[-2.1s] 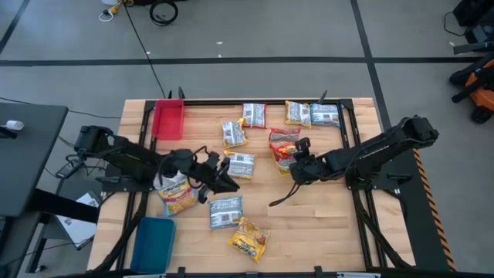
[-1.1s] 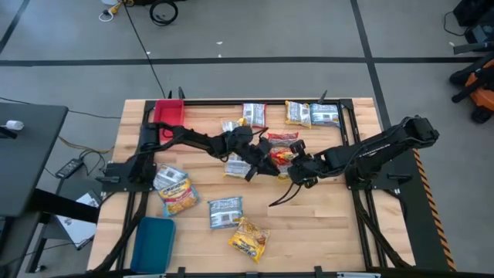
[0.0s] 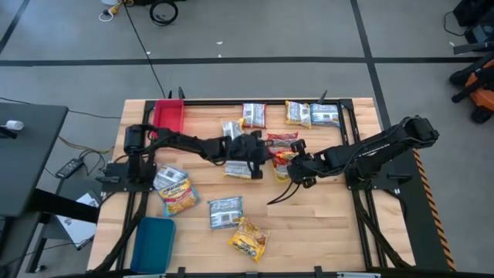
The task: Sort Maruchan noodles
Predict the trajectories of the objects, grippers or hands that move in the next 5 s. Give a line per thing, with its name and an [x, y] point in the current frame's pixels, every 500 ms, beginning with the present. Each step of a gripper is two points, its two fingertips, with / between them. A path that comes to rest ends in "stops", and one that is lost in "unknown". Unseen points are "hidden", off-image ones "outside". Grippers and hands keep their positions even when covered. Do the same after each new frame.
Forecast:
yellow plastic bin: [284, 161] [283, 161] [282, 162] [279, 164] [280, 166] [282, 168] [285, 170] [289, 170] [294, 169] [301, 168] [312, 167]
red noodle packet: [283, 142] [282, 142] [277, 143] [273, 145] [275, 148] [276, 149] [276, 151] [278, 153] [281, 155] [290, 154] [305, 149]
red noodle packet: [284, 156] [283, 156] [280, 155] [277, 153] [278, 155] [279, 157] [280, 159] [284, 160] [289, 160] [297, 159] [310, 157]
red noodle packet: [287, 168] [286, 168] [286, 168] [283, 166] [283, 167] [284, 168] [287, 169] [291, 168] [297, 167] [305, 166] [315, 166]
robot's left gripper: [275, 152]/[275, 154] [275, 151]/[275, 152] [275, 154]/[275, 155] [257, 136]/[258, 138] [265, 140]/[266, 141] [270, 147]/[270, 148] [272, 151]/[272, 152] [283, 151]/[283, 152] [271, 149]/[271, 150] [266, 175]/[267, 176] [289, 165]/[290, 166]
robot's right gripper: [291, 163]/[291, 162] [288, 156]/[288, 156] [282, 153]/[282, 153] [283, 159]/[282, 153] [298, 172]/[299, 165] [288, 164]/[289, 157] [294, 174]/[298, 169] [301, 170]/[305, 165] [308, 178]/[312, 172] [307, 181]/[311, 176] [303, 194]/[308, 190]

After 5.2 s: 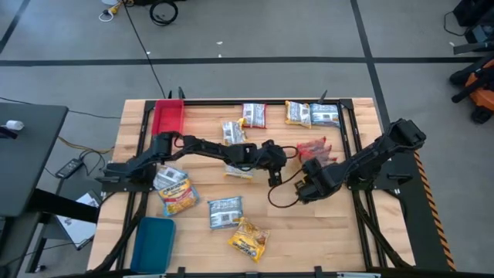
red noodle packet: [254, 115] [254, 115] [254, 115] [254, 115] [254, 116] [255, 116] [260, 119] [268, 123] [271, 143] [272, 157] [271, 159]
robot's left gripper: [285, 166]/[285, 167] [250, 168]/[251, 170] [241, 185]/[242, 186] [237, 195]/[238, 196] [230, 159]/[231, 161] [209, 115]/[210, 117] [210, 121]/[211, 122] [202, 102]/[203, 104] [209, 114]/[210, 116] [213, 130]/[213, 132] [214, 133]/[214, 134]
robot's right gripper: [310, 178]/[315, 176] [304, 164]/[310, 161] [266, 121]/[274, 117] [254, 124]/[264, 123] [257, 124]/[266, 121] [248, 132]/[252, 120] [251, 125]/[254, 114] [260, 125]/[261, 122] [270, 153]/[270, 153] [260, 160]/[259, 152] [265, 158]/[265, 153]

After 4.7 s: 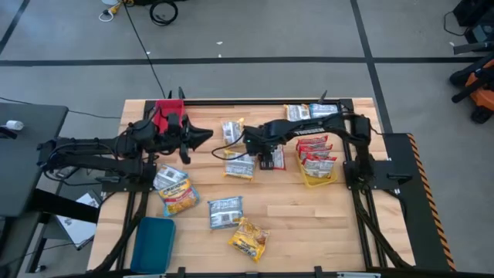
red noodle packet: [272, 158] [270, 160] [282, 155] [297, 147] [312, 140] [286, 142] [281, 128] [279, 121] [278, 126] [277, 134] [276, 142]
robot's left gripper: [213, 132]/[214, 134] [214, 133]/[214, 135] [214, 134]/[214, 136] [210, 118]/[210, 119] [220, 118]/[220, 120] [243, 129]/[238, 129] [276, 125]/[266, 134] [275, 115]/[263, 129] [272, 117]/[266, 127] [263, 123]/[262, 131] [278, 138]/[275, 140]
robot's right gripper: [261, 158]/[261, 149] [264, 155]/[264, 155] [283, 159]/[284, 158] [332, 135]/[332, 134] [316, 132]/[316, 132] [290, 138]/[290, 137] [289, 119]/[289, 118] [290, 106]/[290, 105] [282, 111]/[282, 108] [309, 120]/[298, 106] [295, 136]/[290, 123]

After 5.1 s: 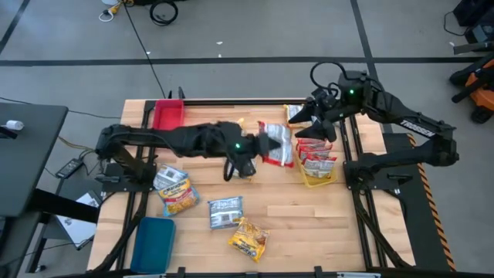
yellow plastic bin: [316, 166] [316, 166] [316, 166] [316, 166] [316, 166] [316, 166] [315, 166] [310, 165] [306, 166] stops
red noodle packet: [276, 144] [282, 157] [289, 167] [300, 163] [311, 160] [318, 158] [312, 166] [306, 171] [303, 171] [305, 175] [305, 176]
red noodle packet: [316, 155] [316, 155] [316, 155] [316, 155] [316, 155] [315, 155] [314, 155] [310, 155] [306, 155] stops
red noodle packet: [319, 165] [319, 165] [319, 165] [319, 165] [319, 165] [319, 165] hidden hidden [306, 164] stops
robot's left gripper: [280, 145]/[277, 146] [289, 166]/[286, 165] [289, 169]/[286, 168] [294, 164]/[285, 165] [273, 137]/[269, 152] [274, 127]/[282, 140] [269, 121]/[281, 132] [267, 115]/[278, 127] [259, 108]/[270, 121] [258, 116]/[268, 130] [258, 120]/[266, 135]
robot's right gripper: [295, 135]/[288, 122] [289, 150]/[278, 142] [281, 161]/[274, 156] [280, 153]/[277, 150] [322, 138]/[322, 135] [315, 152]/[315, 149] [310, 157]/[311, 155] [305, 160]/[305, 158] [305, 162]/[307, 159] [314, 170]/[314, 164] [311, 176]/[311, 170]

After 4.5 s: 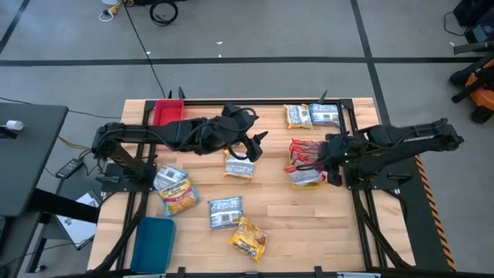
yellow plastic bin: [306, 168] [306, 168] [306, 168] [306, 168] [311, 174] [312, 174] [316, 175] [324, 176] [330, 177] stops
red noodle packet: [305, 175] [305, 176] [306, 176] [306, 176] [315, 183] [316, 183] [319, 184] [323, 184] [330, 186] [333, 188] [335, 188]
red noodle packet: [306, 148] [305, 148] [305, 148] [305, 148] [308, 154] [309, 156] [317, 158] [329, 158] stops
red noodle packet: [306, 156] [306, 156] [306, 157] [306, 157] [310, 163] [312, 165] [317, 166] [327, 166] [332, 166] stops
red noodle packet: [307, 165] [307, 166] [307, 166] [306, 166] [313, 173] [314, 173] [319, 174] [326, 174] [332, 175] stops
robot's left gripper: [258, 116]/[268, 130] [258, 120]/[266, 135] [257, 121]/[266, 135] [258, 124]/[266, 140] [255, 128]/[263, 143] [252, 122]/[260, 138] [243, 115]/[251, 132] [232, 124]/[238, 142] [215, 124]/[220, 142] [213, 130]/[215, 150] [219, 136]/[220, 155]
robot's right gripper: [314, 170]/[314, 164] [311, 176]/[311, 170] [314, 181]/[313, 177] [309, 170]/[309, 168] [314, 181]/[314, 179] [287, 155]/[287, 155] [278, 163]/[278, 163] [303, 164]/[303, 163] [303, 179]/[303, 179] [292, 155]/[292, 154] [287, 120]/[295, 115]

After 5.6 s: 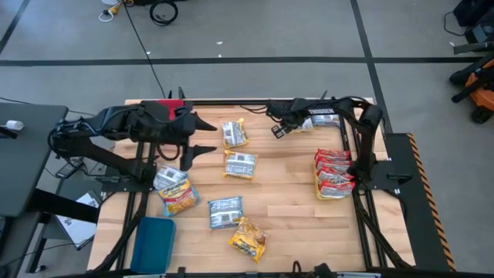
yellow noodle packet: [299, 120] [277, 130] [252, 148] [241, 155] [228, 142] [212, 123] [196, 103] [197, 103] [198, 102] [198, 102] [206, 101]
red plastic bin: [168, 119] [168, 119] [168, 119] [168, 119] [168, 119] [168, 119] [168, 119] [178, 119] [188, 120] [198, 120] [208, 120]
robot's left gripper: [217, 129]/[218, 148] [203, 135]/[202, 154] [211, 133]/[212, 151] [239, 144]/[234, 162] [243, 146]/[239, 162] [236, 136]/[234, 144] [196, 102]/[196, 110] [172, 96]/[175, 102] [176, 98]/[179, 104] [204, 100]/[205, 105] [214, 100]/[214, 105]
robot's right gripper: [289, 127]/[293, 125] [275, 130]/[275, 130] [255, 148]/[255, 148] [245, 157]/[245, 157] [239, 155]/[239, 154] [242, 140]/[243, 135] [266, 103]/[267, 96] [276, 96]/[278, 89] [277, 87]/[279, 81] [277, 79]/[280, 73] [277, 81]/[279, 75]

